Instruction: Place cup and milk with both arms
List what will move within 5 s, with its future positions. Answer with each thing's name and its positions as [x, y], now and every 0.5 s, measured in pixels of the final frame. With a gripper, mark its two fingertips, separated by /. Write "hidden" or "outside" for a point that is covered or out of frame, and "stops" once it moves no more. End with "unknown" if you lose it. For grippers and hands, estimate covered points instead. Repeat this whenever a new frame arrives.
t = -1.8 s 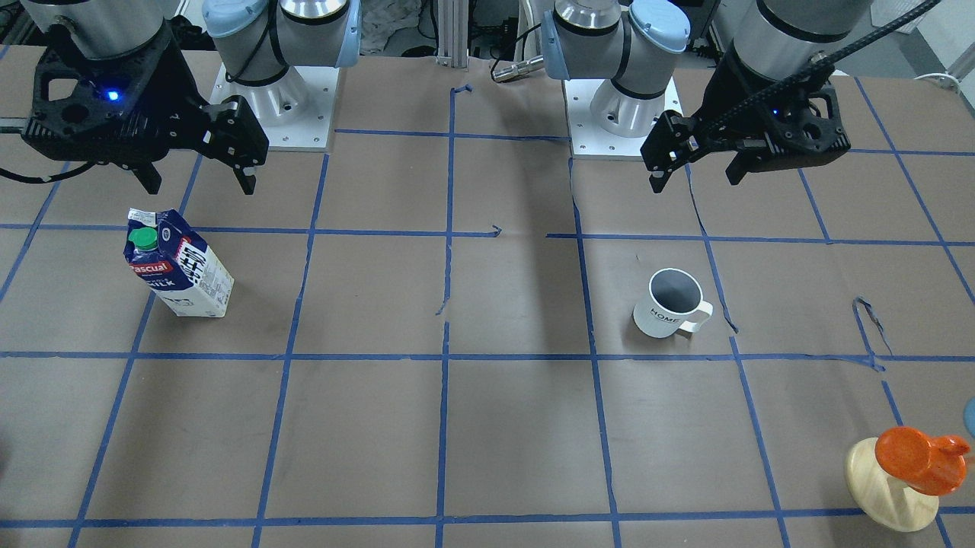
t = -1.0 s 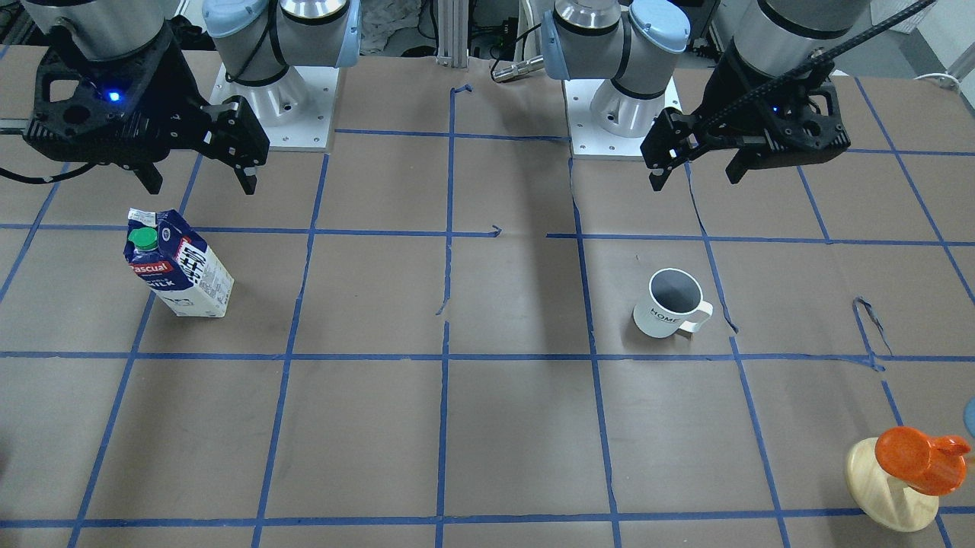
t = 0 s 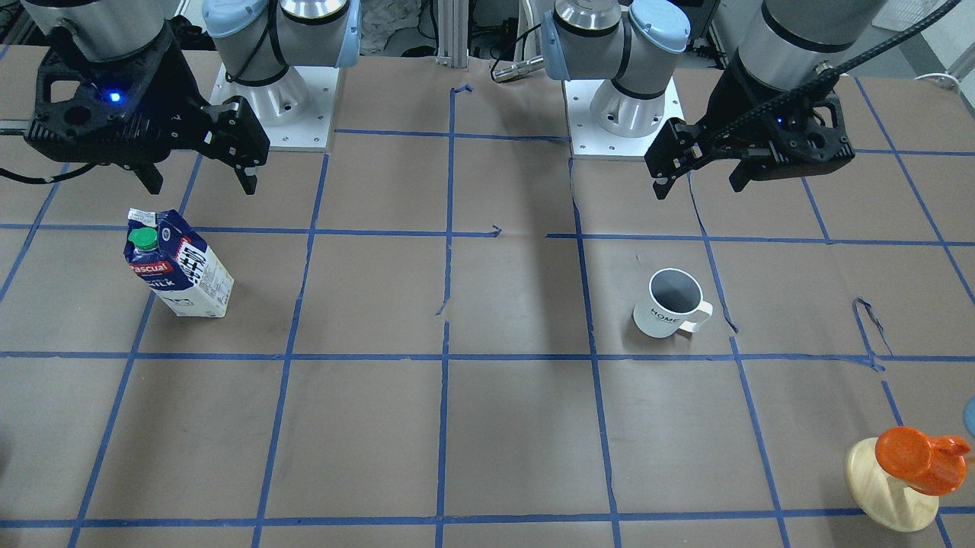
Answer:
white mug: [670, 303] [670, 303] [670, 303] [670, 303] [670, 303] [670, 303] [670, 303] [672, 310] [673, 319] [673, 328] [607, 343]
robot's left gripper: [729, 187]/[660, 195] [730, 188]/[661, 196] [726, 190]/[657, 198] [731, 194]/[664, 203] [747, 235]/[691, 251] [725, 281]/[676, 296] [716, 282]/[669, 295] [704, 284]/[664, 295] [687, 301]/[683, 303] [689, 317]/[687, 318] [629, 329]/[627, 331]

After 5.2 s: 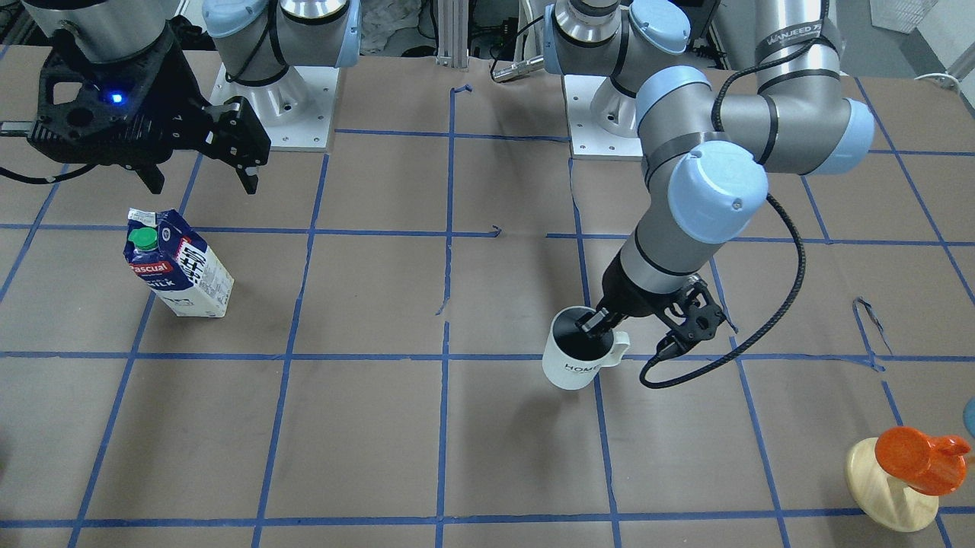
white mug: [582, 349] [532, 372] [483, 396] [456, 409] stops
blue and white milk carton: [180, 265] [180, 265] [180, 265] [180, 265] [180, 265] [180, 265] [180, 265] [180, 265] [180, 265] [199, 274] [220, 285]
robot's left gripper: [599, 332]/[597, 334] [534, 353]/[532, 354] [492, 385]/[490, 387] [469, 391]/[466, 393] [474, 382]/[456, 396] [517, 351]/[463, 382] [597, 334]/[526, 345] [644, 284]/[573, 292] [693, 236]/[626, 245] [711, 209]/[644, 217] [713, 203]/[646, 211]
robot's right gripper: [250, 188]/[163, 187] [250, 188]/[163, 187] [250, 188]/[163, 188] [249, 189]/[163, 189] [249, 192]/[163, 191] [231, 225]/[147, 225] [174, 256]/[102, 256] [186, 254]/[121, 253] [184, 253]/[130, 251] [171, 254]/[144, 253] [189, 265]/[165, 265]

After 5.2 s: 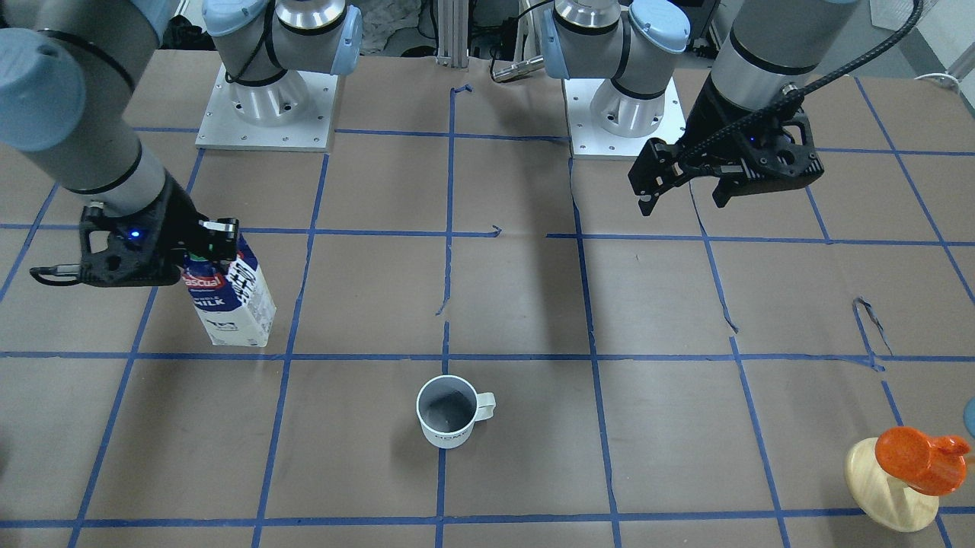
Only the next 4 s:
blue and white milk carton: [229, 289] [319, 311] [361, 358] [370, 392] [374, 394] stops
robot's right gripper: [227, 268]/[202, 268] [345, 273]/[320, 273] [369, 336]/[344, 337] [379, 373]/[354, 374] [388, 377]/[364, 377] [394, 378]/[359, 380] [383, 314]/[309, 319] [348, 215]/[275, 221] [291, 208]/[214, 208]

